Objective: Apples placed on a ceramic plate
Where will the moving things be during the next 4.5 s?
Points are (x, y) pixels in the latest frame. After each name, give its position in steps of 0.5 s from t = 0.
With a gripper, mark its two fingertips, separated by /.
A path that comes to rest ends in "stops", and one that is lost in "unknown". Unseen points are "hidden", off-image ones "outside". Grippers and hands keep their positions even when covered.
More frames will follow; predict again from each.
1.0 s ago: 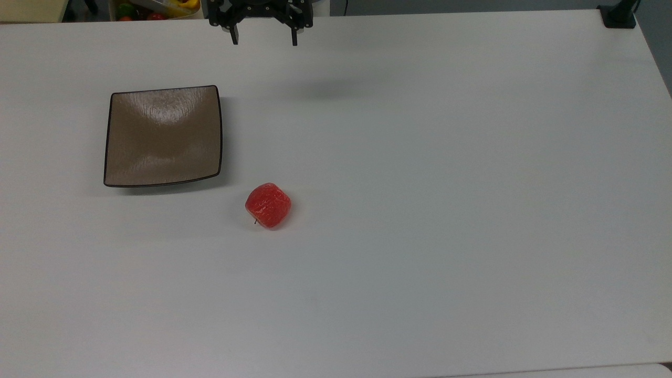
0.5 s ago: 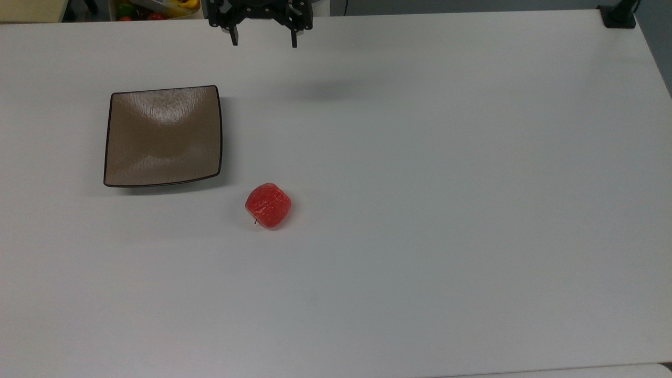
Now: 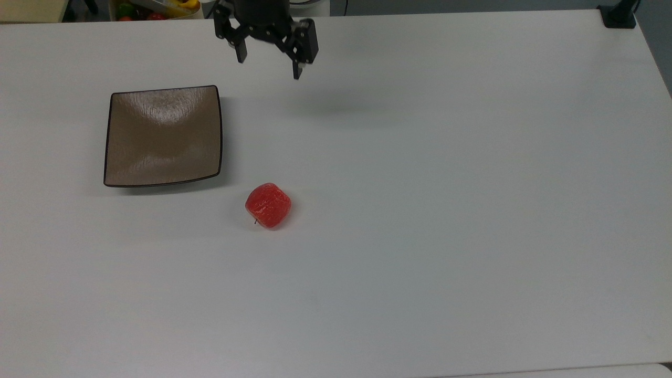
red apple: (268, 206) (268, 206) (268, 206) (268, 206) (266, 207) (251, 196) (220, 154) (193, 139) (157, 120) (171, 132)
gripper: (245, 59)/(295, 73) (254, 108)/(290, 136) (256, 160)/(284, 192) (259, 180)/(286, 212) (261, 189)/(280, 212) (247, 179)/(268, 202) (209, 123)/(233, 143) (175, 115)/(199, 135) (173, 113)/(206, 140) (177, 106)/(211, 135)

